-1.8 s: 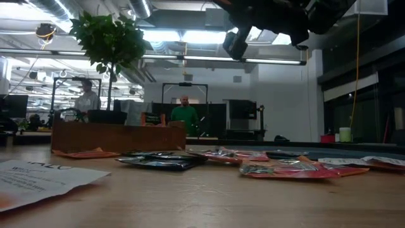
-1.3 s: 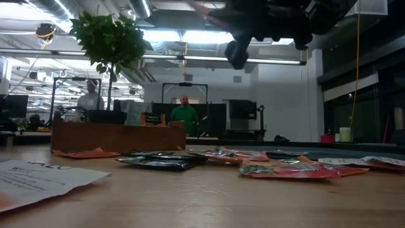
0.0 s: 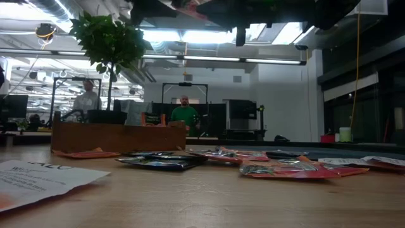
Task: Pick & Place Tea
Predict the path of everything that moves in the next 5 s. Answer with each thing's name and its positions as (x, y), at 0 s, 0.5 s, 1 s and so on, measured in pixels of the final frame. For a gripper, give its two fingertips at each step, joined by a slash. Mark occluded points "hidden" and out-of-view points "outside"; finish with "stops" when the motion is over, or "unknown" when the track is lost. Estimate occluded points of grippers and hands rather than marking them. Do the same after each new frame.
red tea packet: (192, 8) (190, 12) (184, 33) (168, 74) (165, 106) (162, 110) (159, 114) (155, 120) (154, 124) (154, 130) (154, 131)
robot's left gripper: (178, 15)/(182, 1) (184, 2)/(184, 2) (169, 30)/(169, 30) (164, 70)/(164, 70) (159, 106)/(159, 106) (158, 100)/(158, 100) (154, 102)/(154, 102) (152, 113)/(152, 113) (151, 114)/(152, 114) (154, 110)/(156, 110) (189, 66)/(189, 64)
robot's right gripper: (198, 11)/(198, 12) (197, 10)/(198, 13) (207, 55)/(209, 59) (243, 104)/(244, 105) (243, 104)/(244, 105) (242, 103)/(243, 104) (240, 101)/(241, 102) (240, 100)/(240, 102) (239, 100)/(240, 101) (239, 100)/(240, 101) (254, 112)/(255, 113)

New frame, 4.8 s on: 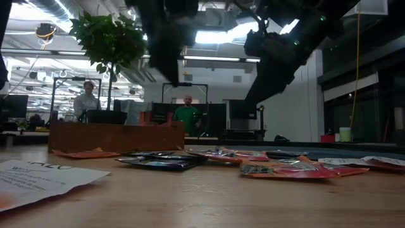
robot's left gripper: (178, 84)/(179, 83) (192, 57)/(192, 55) (181, 84)/(182, 82) (172, 122)/(172, 122) (165, 123)/(166, 124) (163, 118)/(164, 119) (160, 111)/(161, 112) (173, 98)/(173, 98) (169, 99)/(169, 99) (173, 109)/(174, 109) (182, 106)/(183, 104)
robot's right gripper: (246, 106)/(247, 107) (257, 110)/(258, 113) (254, 105)/(255, 108) (253, 105)/(254, 108) (253, 105)/(253, 107) (252, 105)/(253, 107) (252, 104)/(253, 107) (253, 105)/(254, 107) (249, 100)/(250, 103) (251, 103)/(252, 105) (269, 102)/(268, 107)

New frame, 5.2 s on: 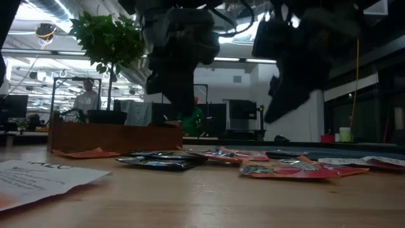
red tea packet: (214, 156) (216, 156) (219, 156) (216, 156) (198, 157) (198, 154) (191, 130) (164, 96) (154, 99) (159, 109) (161, 108)
robot's left gripper: (188, 117)/(190, 115) (172, 149)/(180, 145) (168, 155)/(179, 149) (173, 154)/(184, 148) (175, 152)/(185, 145) (177, 150)/(177, 150) (175, 117)/(175, 117) (156, 69)/(156, 69) (143, 93)/(143, 93) (158, 95)/(158, 95) (157, 97)/(157, 97)
robot's right gripper: (267, 122)/(265, 125) (263, 164)/(262, 164) (243, 150)/(243, 150) (246, 164)/(246, 163) (223, 164)/(223, 164) (224, 165)/(224, 165) (269, 144)/(269, 144) (271, 125)/(271, 124) (278, 128)/(278, 127) (277, 127)/(277, 127) (275, 127)/(275, 126)

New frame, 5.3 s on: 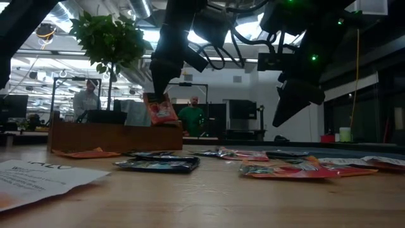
robot's left gripper: (156, 97)/(156, 97) (155, 98)/(155, 98) (155, 99)/(154, 99) (155, 99)/(154, 100) (155, 97)/(154, 98) (174, 69)/(174, 68) (142, 87)/(144, 85) (116, 83)/(117, 80) (112, 90)/(114, 89) (112, 93)/(116, 93) (133, 85)/(137, 82)
robot's right gripper: (275, 127)/(275, 126) (275, 127)/(275, 126) (275, 127)/(275, 126) (275, 127)/(275, 126) (276, 127)/(276, 127) (275, 127)/(275, 126) (246, 114)/(246, 114) (218, 94)/(218, 95) (204, 96)/(204, 96) (199, 84)/(200, 84) (197, 54)/(198, 55)

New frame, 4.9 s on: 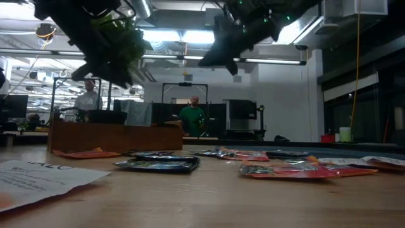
wooden tea box: (115, 137) (115, 137) (115, 137) (115, 137) (111, 137) (84, 136) (77, 136) stops
robot's left gripper: (130, 87)/(134, 84) (133, 94)/(136, 92) (129, 106)/(133, 104) (123, 117)/(126, 116) (113, 121)/(116, 120) (114, 121)/(117, 120) (114, 121)/(116, 121) (111, 139)/(115, 137) (112, 140)/(117, 137) (113, 138)/(118, 136) (120, 131)/(123, 130)
robot's right gripper: (199, 62)/(199, 62) (183, 67)/(184, 68) (166, 104)/(167, 104) (168, 118)/(169, 119) (169, 123)/(169, 123) (164, 117)/(164, 117) (178, 106)/(178, 106) (177, 108)/(178, 108) (172, 116)/(172, 116) (167, 120)/(167, 120) (170, 123)/(170, 123)

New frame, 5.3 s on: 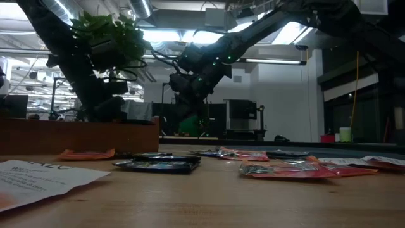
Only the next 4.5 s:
orange tea packet: hidden hidden hidden (156, 146) (156, 145) (157, 145) (157, 145) (158, 144) (171, 122) (184, 75)
robot's left gripper: (117, 136)/(119, 136) (123, 146)/(126, 147) (129, 150)/(132, 150) (133, 152)/(134, 152) (134, 153)/(135, 153) (134, 153)/(135, 153) (136, 152)/(137, 152) (136, 144)/(138, 142) (138, 93)/(140, 89) (142, 65)/(144, 59)
robot's right gripper: (170, 123)/(171, 124) (170, 122)/(170, 122) (166, 112)/(171, 119) (169, 127)/(174, 131) (161, 134)/(168, 140) (158, 143)/(166, 151) (158, 144)/(164, 151) (163, 145)/(163, 146) (184, 114)/(184, 114) (200, 67)/(200, 66)

